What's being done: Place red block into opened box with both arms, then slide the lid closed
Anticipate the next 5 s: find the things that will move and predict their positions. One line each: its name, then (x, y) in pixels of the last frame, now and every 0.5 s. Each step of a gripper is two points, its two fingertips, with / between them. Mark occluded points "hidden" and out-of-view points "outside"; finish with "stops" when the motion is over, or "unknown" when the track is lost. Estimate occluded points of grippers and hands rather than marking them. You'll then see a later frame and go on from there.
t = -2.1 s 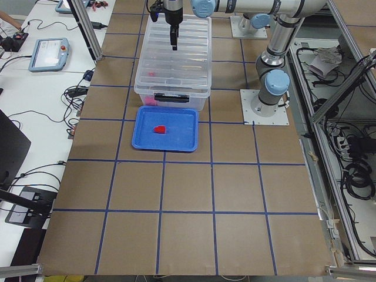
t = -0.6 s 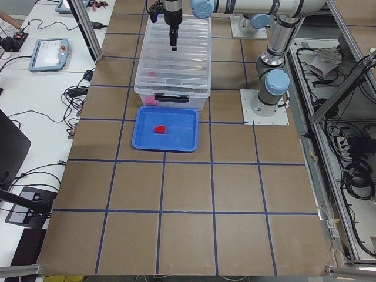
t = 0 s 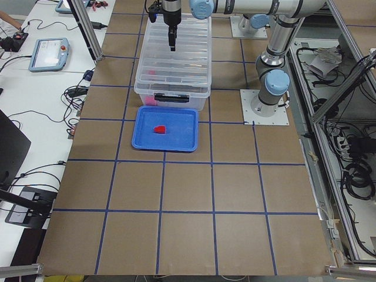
red block: (160, 130) (160, 130) (160, 130) (160, 130) (160, 130) (160, 130) (160, 130) (160, 130) (157, 124) (153, 113) (148, 101)
clear ribbed plastic lid: (176, 49) (177, 42) (177, 36) (178, 32) (178, 28) stops
robot's left gripper: (173, 51)/(175, 39) (173, 52)/(174, 40) (170, 66)/(170, 53) (165, 86)/(167, 71) (160, 112)/(162, 97) (157, 127)/(160, 112) (155, 135)/(158, 120) (158, 138)/(160, 124) (160, 135)/(161, 128) (154, 130)/(155, 124) (146, 108)/(148, 102)
robot's right gripper: (178, 17)/(178, 9) (178, 13)/(178, 4) (178, 8)/outside (178, 5)/outside (178, 2)/outside (179, 2)/outside (179, 1)/outside outside outside outside outside

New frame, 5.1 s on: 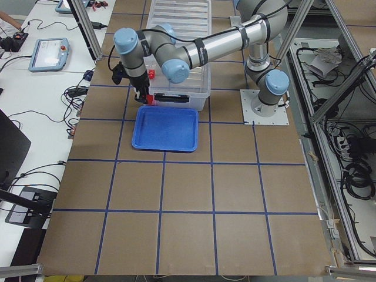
red block: (147, 99) (155, 89) (163, 79) (167, 78) (169, 86) hidden hidden hidden hidden hidden hidden
robot's left gripper: (146, 99)/(148, 93) (152, 71)/(153, 66) (163, 73)/(163, 68) (167, 82)/(168, 77) (169, 90)/(170, 85) (171, 94)/(172, 89) (173, 98)/(174, 93) (174, 99)/(175, 91) (170, 94)/(172, 82) (165, 75)/(167, 63) (170, 57)/(170, 45)

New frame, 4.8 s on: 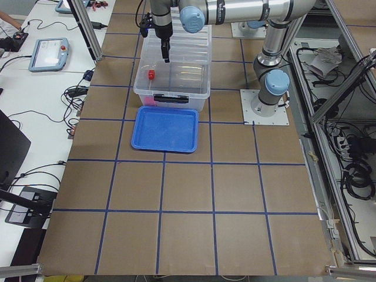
clear ribbed plastic lid: (178, 27) (178, 27) (178, 28) (178, 30) (178, 35) (176, 44) (176, 50) stops
robot's left gripper: (167, 64)/(168, 51) (176, 48)/(176, 36) (183, 52)/(183, 40) (182, 52)/(181, 40) stops
robot's right gripper: outside outside outside (185, 0)/outside (183, 5)/outside (181, 12)/(180, 5) (180, 15)/(180, 7) (181, 16)/(180, 9) (178, 11)/(177, 4) outside outside

